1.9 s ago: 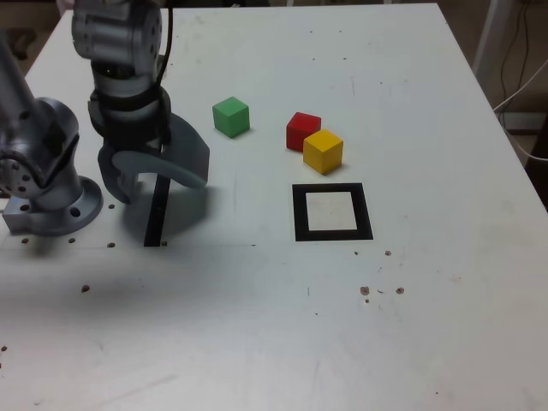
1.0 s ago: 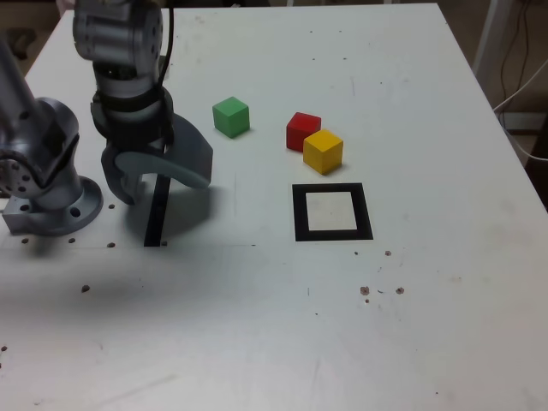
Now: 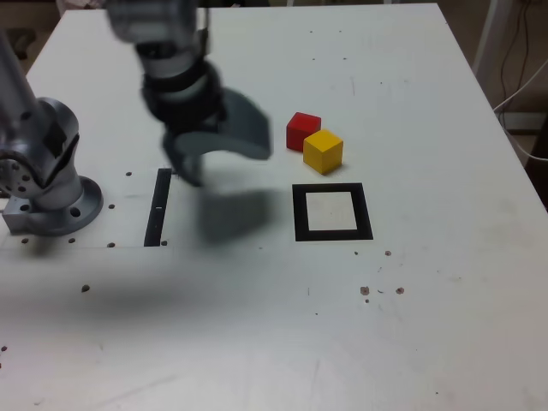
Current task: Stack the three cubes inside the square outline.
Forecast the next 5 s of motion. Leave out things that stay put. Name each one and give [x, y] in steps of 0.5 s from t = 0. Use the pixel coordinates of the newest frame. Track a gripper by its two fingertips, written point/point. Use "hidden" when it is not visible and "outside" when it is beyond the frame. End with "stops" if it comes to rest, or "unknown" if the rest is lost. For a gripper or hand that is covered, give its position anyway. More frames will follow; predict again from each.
red cube: [304, 132] [304, 132] [304, 132] [304, 132] [304, 132] [303, 132] [301, 135] [305, 133] [309, 123] [305, 117] [307, 145]
gripper: [277, 164]/[204, 171] [288, 140]/[213, 143] [321, 107]/[256, 118] [329, 123]/[267, 134] [331, 129]/[274, 139] [330, 133]/[279, 142] [317, 138]/[277, 145] [316, 138]/[286, 144] [321, 128]/[291, 135] [319, 100]/[285, 107] [332, 155]/[290, 157]

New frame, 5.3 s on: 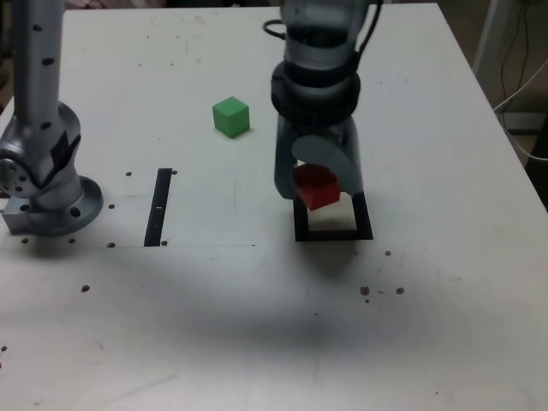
red cube: [316, 186] [330, 199] [326, 204] [332, 205] stops
yellow cube: hidden hidden hidden hidden [323, 152] [323, 152] [323, 152] [323, 152] [319, 152] [314, 153] [311, 152]
gripper: [343, 190]/[301, 187] [359, 208]/[317, 202] [353, 212]/[313, 205] [382, 217]/[315, 206] [382, 198]/[308, 188] [372, 146]/[297, 139] [357, 138]/[290, 134] [355, 152]/[297, 148] [355, 165]/[299, 159] [341, 167]/[297, 162] [332, 164]/[300, 161]

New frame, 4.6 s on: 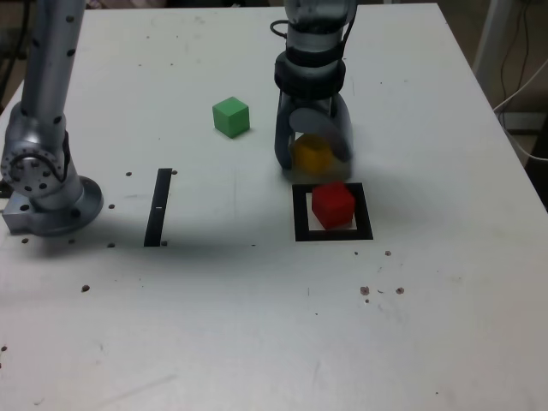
yellow cube: [313, 153] [310, 152] [311, 137] [311, 157] [317, 168] [324, 175] [330, 181] [333, 184] stops
gripper: [338, 167]/[297, 162] [329, 163]/[300, 160] [331, 148]/[300, 146] [331, 165]/[297, 163] [344, 191]/[309, 187] [348, 190]/[313, 186] [351, 190]/[313, 187] [373, 191]/[313, 186] [385, 194]/[306, 188] [362, 154]/[282, 152] [304, 105]/[233, 99]

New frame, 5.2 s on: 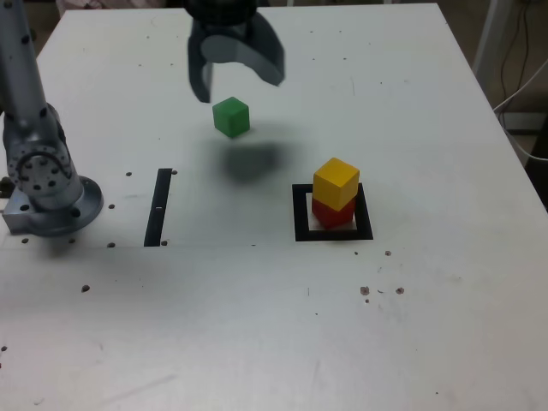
green cube: [231, 117] [231, 117] [231, 117] [230, 119] [228, 117] [242, 110] [265, 103] [283, 110] [304, 119] [323, 131] [332, 143]
gripper: [279, 97]/[210, 90] [257, 96]/[195, 91] [259, 114]/[203, 106] [256, 135]/[208, 125] [243, 132]/[213, 126] [248, 120]/[217, 116] [288, 114]/[251, 111] [308, 115]/[268, 116] [335, 127]/[295, 128] [343, 146]/[303, 146] [353, 158]/[313, 157]

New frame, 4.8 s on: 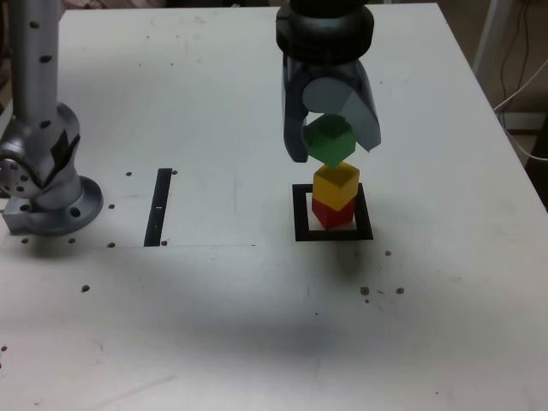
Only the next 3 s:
green cube: [330, 140] [337, 147] [341, 153] [344, 159] stops
gripper: [352, 152]/[312, 152] [359, 158]/[319, 157] [374, 164]/[326, 163] [395, 165]/[317, 164] [394, 155]/[310, 156] [330, 151]/[245, 144] [244, 181]/[167, 168]

